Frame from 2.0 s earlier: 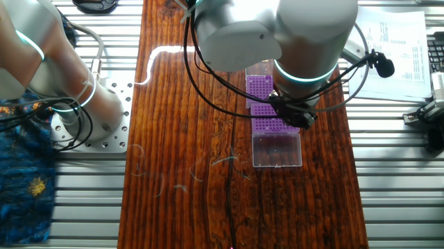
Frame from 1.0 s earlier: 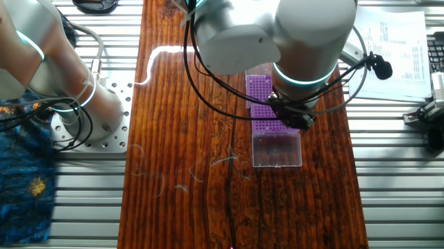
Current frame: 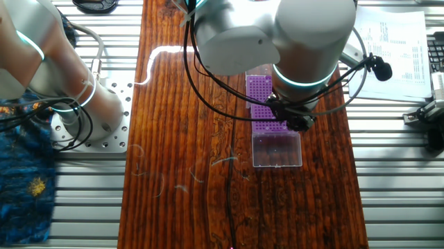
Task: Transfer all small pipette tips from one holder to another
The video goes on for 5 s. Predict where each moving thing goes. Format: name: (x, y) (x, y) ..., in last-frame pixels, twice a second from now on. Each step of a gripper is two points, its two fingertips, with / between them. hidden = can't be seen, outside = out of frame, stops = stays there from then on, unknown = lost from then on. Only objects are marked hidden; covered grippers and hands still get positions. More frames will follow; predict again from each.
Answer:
gripper: (284, 123)/(290, 127) (285, 112)/(290, 117) (280, 96)/(280, 96) (274, 80)/(274, 80) (269, 80)/(269, 81) (267, 78)/(268, 84) (268, 82)/(268, 82) stops

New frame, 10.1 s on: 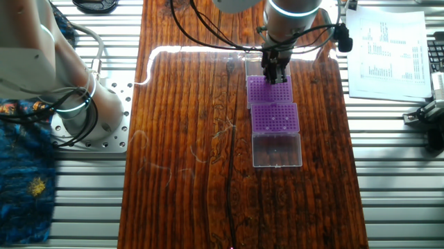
small clear pipette tip: (268, 81) (268, 80) (271, 79) (277, 88) (282, 100) (279, 106) (277, 106) (274, 107) (271, 107) stops
gripper: (269, 82)/(269, 82) (270, 79)/(271, 80) (272, 78)/(272, 79) (281, 91)/(281, 92) (284, 104)/(285, 105) (279, 106)/(279, 107) (278, 107)/(278, 107) (275, 107)/(276, 107) (271, 106)/(271, 107) stops

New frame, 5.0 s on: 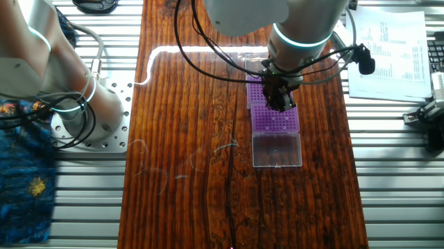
gripper: (270, 107)/(271, 107) (272, 107)/(272, 107) (271, 107)/(272, 108) (271, 108)/(271, 109) (270, 104)/(274, 110) (277, 90)/(281, 98) (270, 82)/(272, 88) (262, 82)/(264, 88) stops

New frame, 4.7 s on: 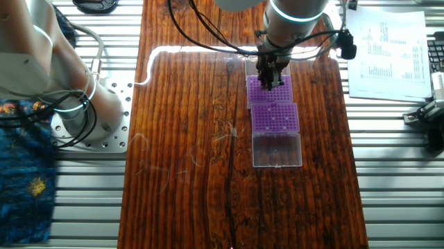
gripper: (262, 82)/(264, 88) (261, 82)/(263, 88) (261, 82)/(263, 88) (263, 82)/(264, 88) (262, 82)/(264, 88) (262, 83)/(262, 84) (262, 83)/(262, 83) (261, 83)/(261, 83) (256, 81)/(256, 81) (254, 81)/(254, 81) (251, 79)/(253, 85)

